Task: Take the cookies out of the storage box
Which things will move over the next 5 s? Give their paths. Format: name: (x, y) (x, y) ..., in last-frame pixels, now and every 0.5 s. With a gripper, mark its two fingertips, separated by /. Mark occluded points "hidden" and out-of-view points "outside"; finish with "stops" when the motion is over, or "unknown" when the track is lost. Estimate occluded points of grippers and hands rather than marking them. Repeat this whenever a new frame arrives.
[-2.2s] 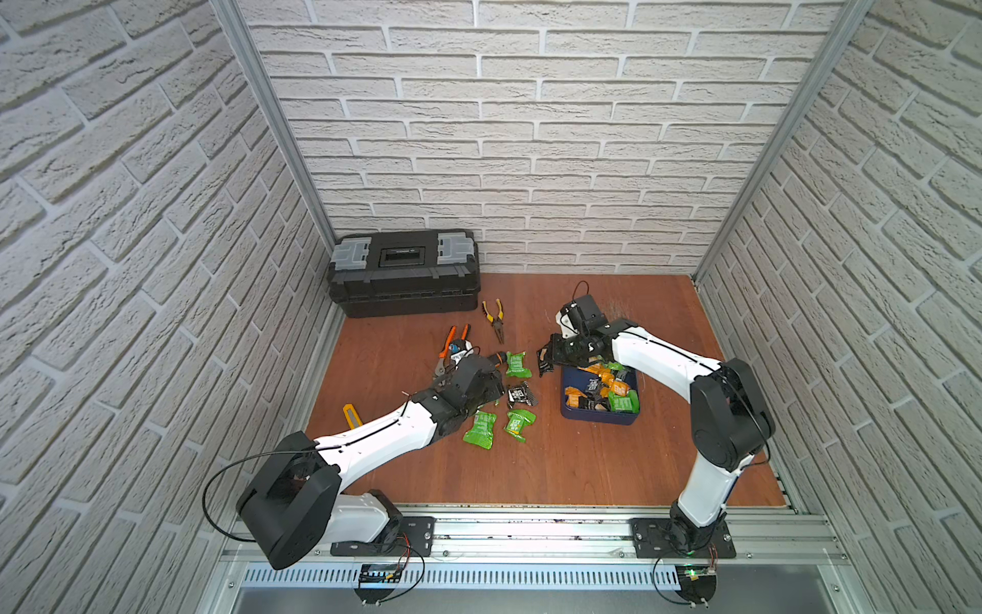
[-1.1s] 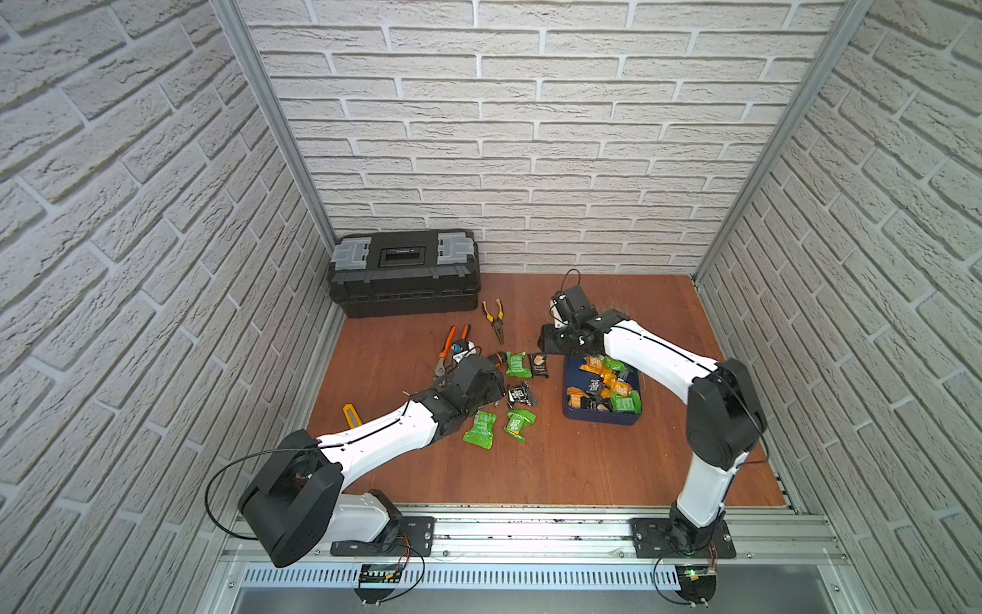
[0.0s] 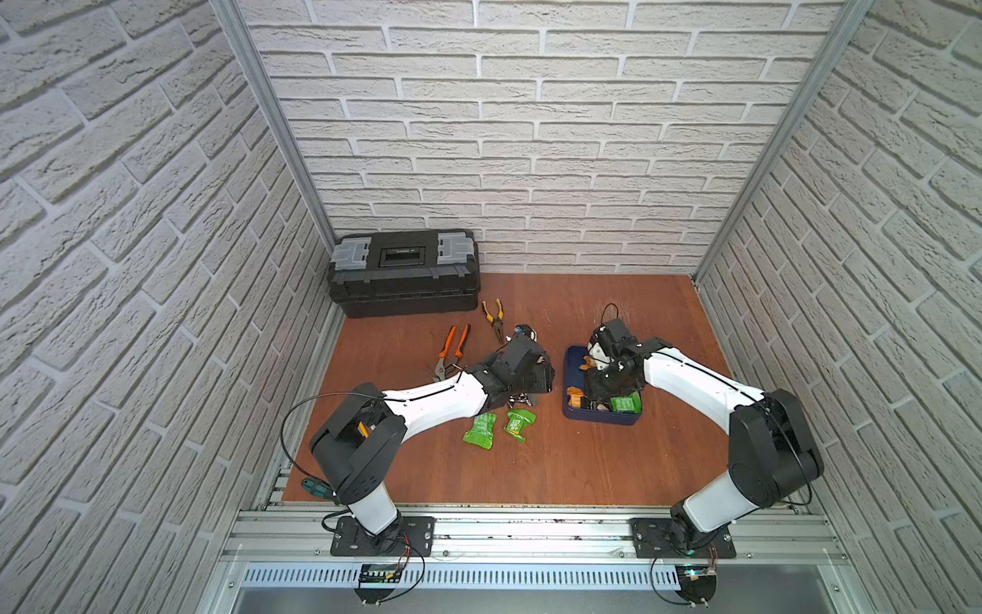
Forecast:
black cookie packet: (594, 387) hidden hidden hidden hidden (600, 379) (564, 391) (543, 396) stops
robot's left gripper: (533, 375)/(553, 372) (527, 376)/(547, 373) (526, 377)/(546, 373) (526, 377)/(546, 373) (522, 378)/(542, 374) (507, 380)/(526, 374) (473, 387)/(491, 376) (457, 390)/(474, 378) (454, 388)/(471, 376) (470, 372)/(491, 365) (547, 358)/(571, 367)
robot's right gripper: (584, 393)/(603, 391) (585, 393)/(598, 390) (584, 395)/(601, 391) (589, 395)/(600, 392) (598, 391)/(599, 391) (605, 378)/(606, 378) (563, 386)/(564, 385) (543, 391)/(544, 391) (539, 400)/(545, 394) (546, 378)/(558, 372) (625, 374)/(638, 378)

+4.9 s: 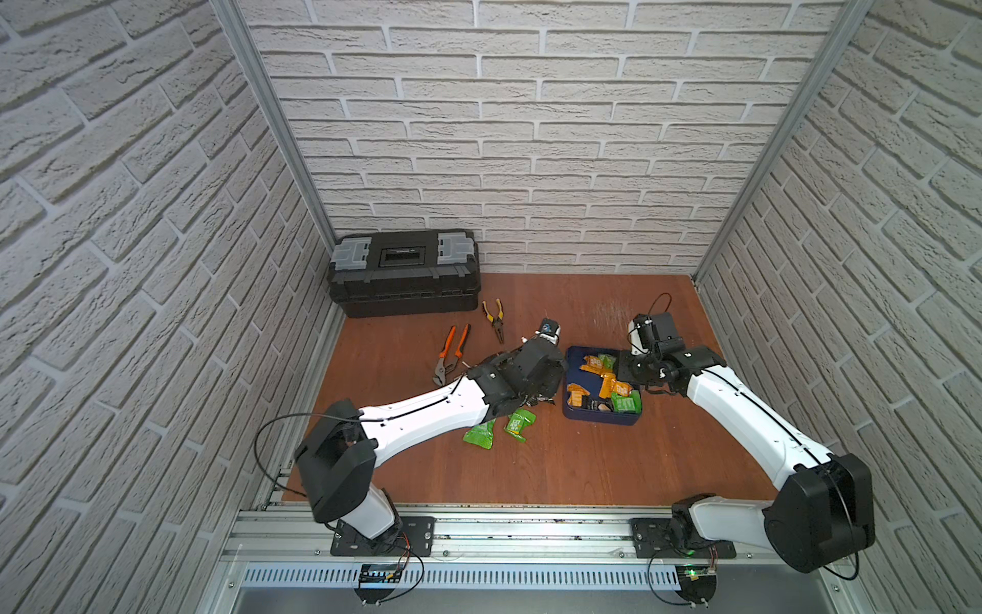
green cookie packet: (624, 402) (624, 402) (624, 402) (624, 402) (624, 402) (618, 392) (601, 390) (554, 418) (548, 423) stops
robot's left gripper: (535, 358)/(559, 364) (574, 373)/(598, 384) (601, 387)/(622, 395) (608, 393)/(619, 396) (618, 396)/(621, 397) (614, 392)/(615, 392) (591, 380)/(592, 380) (546, 408)/(547, 408) (543, 403)/(554, 413) (541, 360)/(563, 368) (527, 369)/(548, 370)
robot's right gripper: (614, 367)/(627, 370) (638, 386)/(654, 396) (640, 387)/(654, 397) (642, 386)/(656, 397) (644, 388)/(658, 398) (647, 387)/(661, 398) (644, 385)/(657, 396) (644, 381)/(657, 391) (644, 379)/(657, 388) (596, 382)/(611, 385) (575, 391)/(590, 393)

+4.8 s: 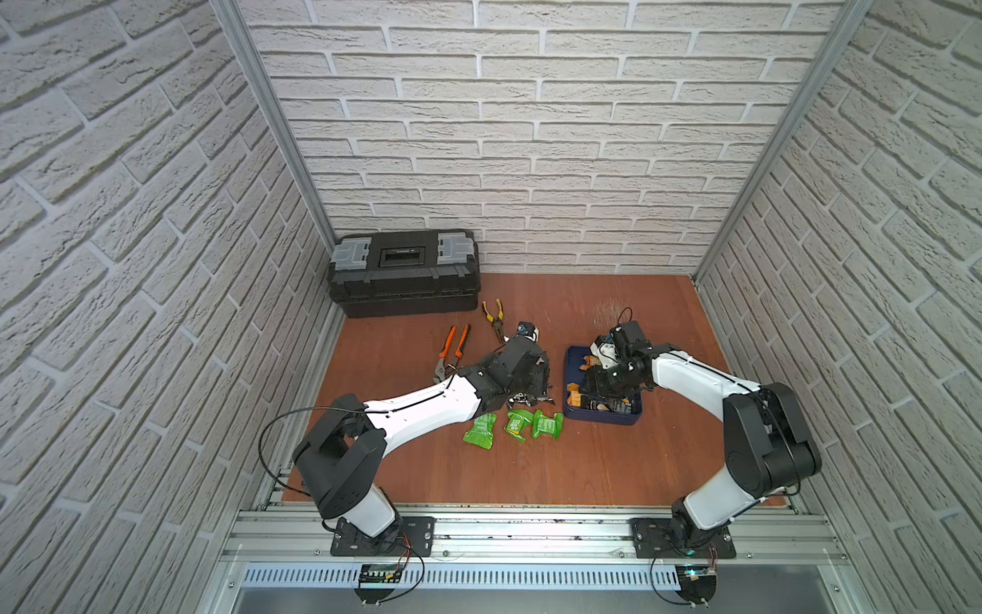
orange cookie packet: (575, 396) (575, 394) (577, 384) (582, 371) (574, 385) (546, 446) (546, 456) stops
robot's left gripper: (527, 369)/(548, 370) (525, 371)/(546, 370) (523, 371)/(544, 370) (520, 371)/(540, 371) (495, 380)/(514, 375) (477, 382)/(495, 374) (475, 383)/(493, 375) (493, 377)/(512, 371) (540, 380)/(561, 381) (549, 389)/(565, 391) (550, 392)/(564, 393)
robot's right gripper: (579, 391)/(595, 393) (572, 384)/(581, 385) (583, 379)/(584, 379) (592, 366)/(594, 366) (579, 375)/(581, 374) (548, 439)/(549, 438) (542, 446)/(548, 437) (559, 394)/(570, 388) (588, 392)/(606, 393) (583, 384)/(599, 385) (580, 391)/(590, 392)

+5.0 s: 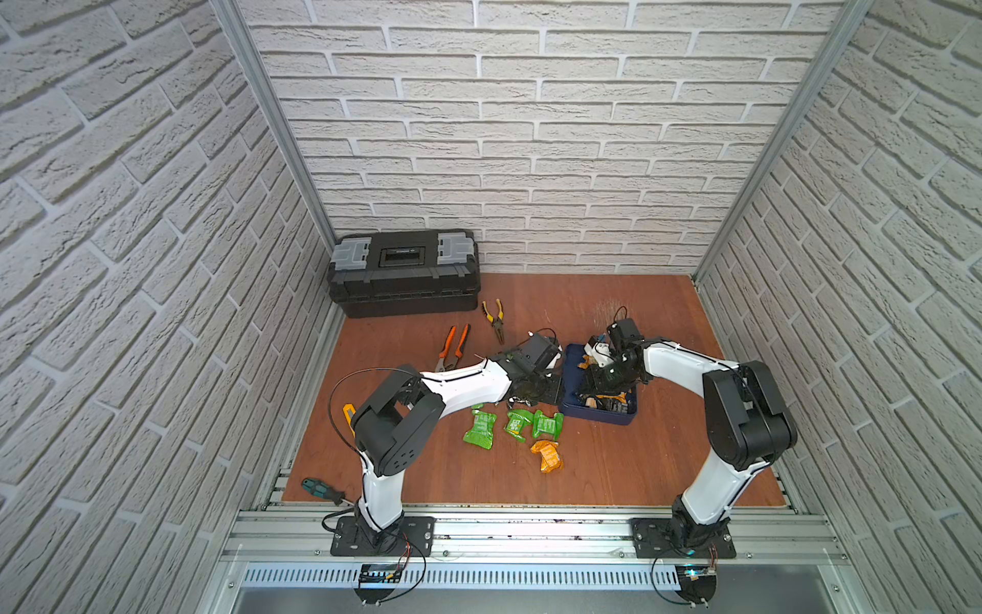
black cookie packet: (586, 398) (580, 396) (588, 388) (591, 368) (548, 345) (535, 341) (531, 339) (531, 339) hidden hidden hidden
robot's left gripper: (550, 392)/(564, 393) (551, 391)/(565, 393) (547, 384)/(568, 386) (517, 356)/(539, 353) (484, 370)/(505, 362) (475, 374)/(495, 366) (476, 369)/(495, 362) (499, 360)/(517, 353) (541, 358)/(559, 355) (549, 373)/(565, 371) (555, 375)/(570, 373)
robot's right gripper: (580, 391)/(590, 392) (587, 389)/(587, 389) (593, 378)/(594, 378) (598, 361)/(598, 362) (556, 338)/(557, 338) (539, 332)/(540, 332) (535, 331)/(539, 332) (550, 325)/(561, 327) (598, 363)/(616, 367) stops

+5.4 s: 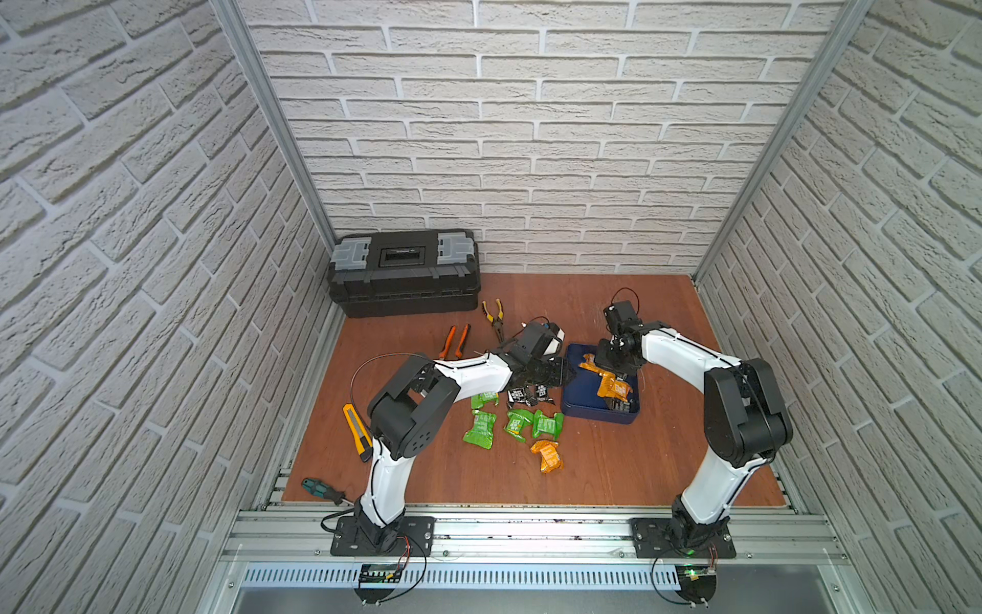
robot's left gripper: (564, 377)/(577, 376) (573, 381)/(584, 380) (556, 374)/(571, 372) (502, 355)/(518, 348) (493, 363)/(508, 355) (493, 363)/(508, 355) (523, 365)/(540, 359) (557, 366)/(575, 364) (558, 376)/(576, 375) (558, 376)/(575, 375) (540, 373)/(559, 371)
robot's right gripper: (604, 365)/(608, 367) (609, 366)/(610, 366) (615, 368)/(616, 368) (560, 353)/(561, 353) (545, 351)/(546, 351) (536, 353)/(550, 351) (580, 345)/(596, 346) (616, 382)/(640, 387) (615, 386)/(641, 392) (617, 387)/(633, 392) (621, 378)/(638, 382)

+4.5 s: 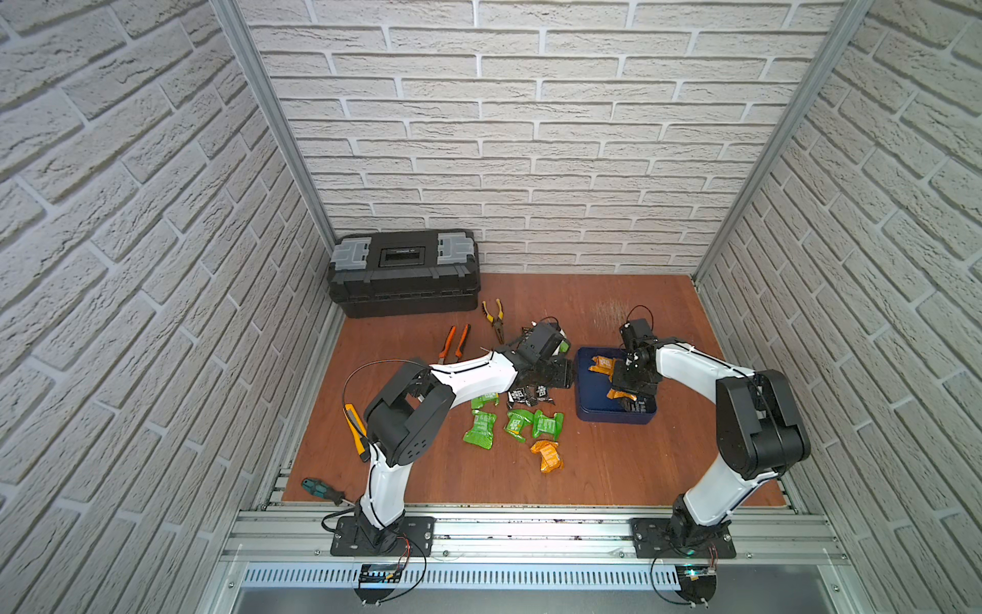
orange cookie packet: (623, 390) (619, 380) (576, 368) (552, 362) (556, 365) (558, 364) (558, 364) hidden hidden (559, 360) (561, 358)
robot's left gripper: (558, 376)/(575, 375) (537, 371)/(556, 369) (494, 365)/(512, 357) (484, 369)/(502, 360) (485, 369)/(502, 361) (500, 374)/(517, 368) (554, 368)/(572, 366) (561, 381)/(579, 382) stops
robot's right gripper: (617, 387)/(633, 391) (621, 377)/(638, 381) (562, 360)/(578, 360) (547, 362)/(562, 361) (549, 362)/(566, 362) (545, 346)/(571, 345) (605, 367)/(629, 375) (610, 380)/(638, 389) (611, 379)/(633, 386) (617, 388)/(632, 393) (620, 386)/(636, 390)

